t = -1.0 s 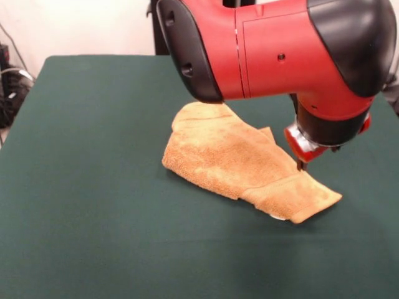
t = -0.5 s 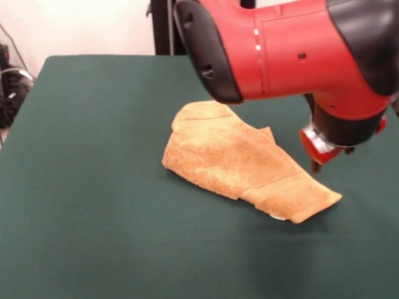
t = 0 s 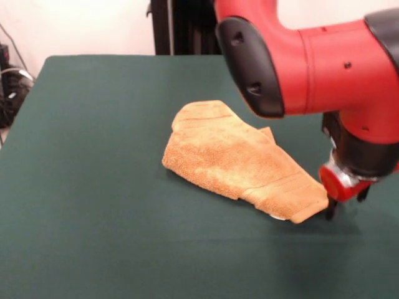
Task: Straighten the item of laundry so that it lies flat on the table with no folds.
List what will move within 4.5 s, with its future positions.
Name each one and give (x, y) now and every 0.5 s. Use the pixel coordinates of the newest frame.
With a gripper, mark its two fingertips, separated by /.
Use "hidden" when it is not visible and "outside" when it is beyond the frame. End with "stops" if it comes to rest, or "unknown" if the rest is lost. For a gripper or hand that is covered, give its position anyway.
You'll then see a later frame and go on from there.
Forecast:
orange towel: (241, 161) (241, 161) (240, 161) (238, 158) (235, 154) (233, 152) (234, 154) stops
black two-finger gripper: (329, 219)/(360, 201) (333, 238)/(362, 220) (326, 229)/(357, 210) (319, 204)/(344, 190) (314, 170)/(320, 167) (308, 153)/(313, 150) (313, 163)/(319, 160) (310, 162)/(316, 159) (306, 160)/(312, 157) (291, 161)/(297, 157)

